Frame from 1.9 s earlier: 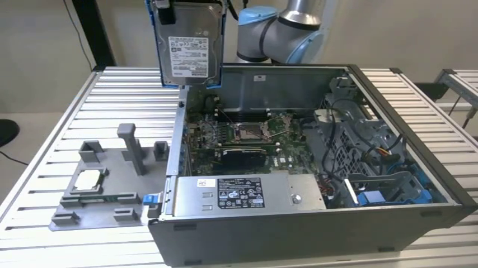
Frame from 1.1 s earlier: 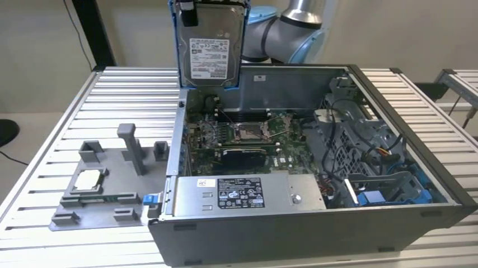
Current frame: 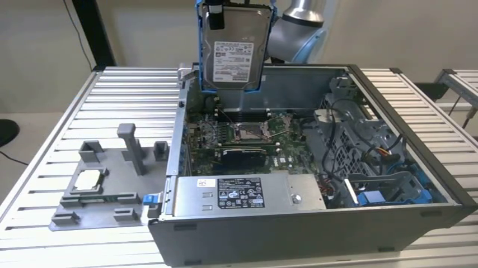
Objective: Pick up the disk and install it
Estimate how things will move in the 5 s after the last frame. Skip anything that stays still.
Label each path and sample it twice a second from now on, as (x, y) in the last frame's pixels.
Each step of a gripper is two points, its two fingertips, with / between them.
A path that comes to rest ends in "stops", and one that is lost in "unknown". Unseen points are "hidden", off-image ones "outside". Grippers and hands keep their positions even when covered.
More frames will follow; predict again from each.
hard disk in blue caddy: (234, 48) (243, 49) (253, 50) (262, 51) (265, 51) (269, 52) (274, 54) (279, 56) (282, 58) (285, 60) (288, 62)
gripper: (222, 23)/(222, 23) (232, 24)/(232, 24) (242, 24)/(242, 24) (252, 25)/(252, 25) (255, 26)/(255, 26) (258, 27)/(258, 27) (264, 30)/(264, 30) (269, 31)/(269, 31) (273, 33)/(273, 33) (276, 34)/(276, 34) (279, 37)/(279, 37)

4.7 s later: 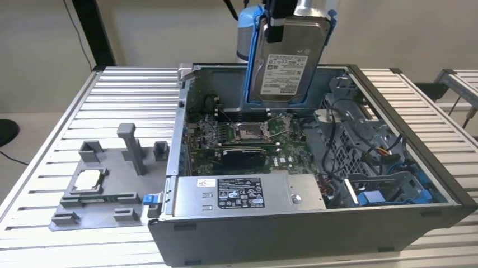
hard disk in blue caddy: (286, 60) (290, 62) (294, 65) (297, 67) (302, 69) (310, 73) (319, 77) (329, 80) (340, 84) (350, 89) (356, 90)
gripper: (277, 35)/(277, 35) (280, 38)/(280, 38) (284, 41)/(284, 41) (288, 43)/(288, 43) (292, 46)/(292, 46) (300, 50)/(300, 50) (310, 54)/(310, 54) (322, 58)/(322, 58) (334, 62)/(334, 62) (344, 65)/(344, 65) (350, 67)/(350, 67)

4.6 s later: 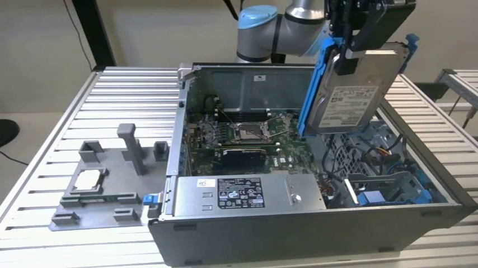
hard disk in blue caddy: (352, 89) (356, 91) (361, 92) (364, 93) (365, 93) (367, 94) (368, 95) (370, 95) stops
gripper: (345, 66)/(345, 66) (351, 68)/(351, 68) (357, 69)/(357, 69) (357, 69)/(357, 69) (358, 69)/(358, 69) (360, 70)/(360, 70) (362, 71)/(362, 71) (362, 71)/(362, 71) (363, 70)/(363, 70) stops

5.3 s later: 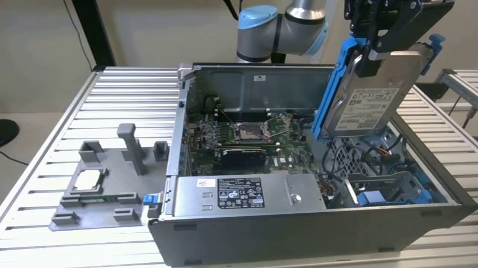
hard disk in blue caddy: (371, 92) (375, 94) (380, 97) (387, 102) (394, 107) (401, 111) (405, 118) (408, 125) (410, 132) (413, 139) (414, 145)
gripper: (365, 67)/(365, 67) (369, 69)/(369, 69) (374, 72)/(374, 72) (382, 76)/(382, 76) (390, 80)/(390, 80) (399, 86)/(399, 86) (406, 96)/(406, 96) (416, 106)/(416, 106) (423, 118)/(423, 118) (421, 124)/(421, 124) (419, 124)/(419, 124)

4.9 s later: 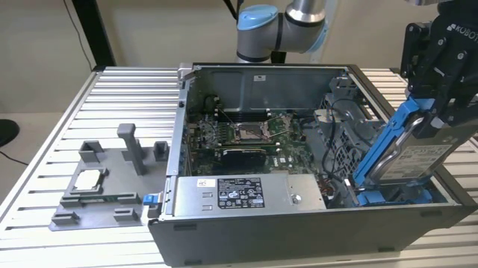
hard disk in blue caddy: (415, 145) (413, 146) (412, 146) (411, 147) (409, 150) stops
gripper: (419, 124)/(419, 124) (418, 125)/(418, 125) (416, 125)/(416, 125) (415, 126)/(415, 126) (413, 130)/(413, 130) (410, 135)/(410, 135) (407, 137)/(407, 137) (411, 133)/(411, 133) stops

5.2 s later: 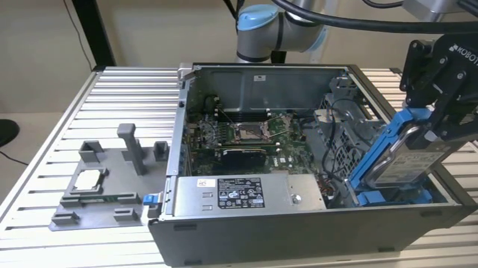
hard disk in blue caddy: (409, 152) (408, 153) (407, 155) (405, 157) (404, 159) (390, 177) (374, 196) stops
gripper: (413, 135)/(413, 135) (413, 135)/(413, 135) (411, 138)/(411, 138) (407, 143)/(407, 143) (406, 145)/(406, 145) (395, 116)/(431, 166) stops

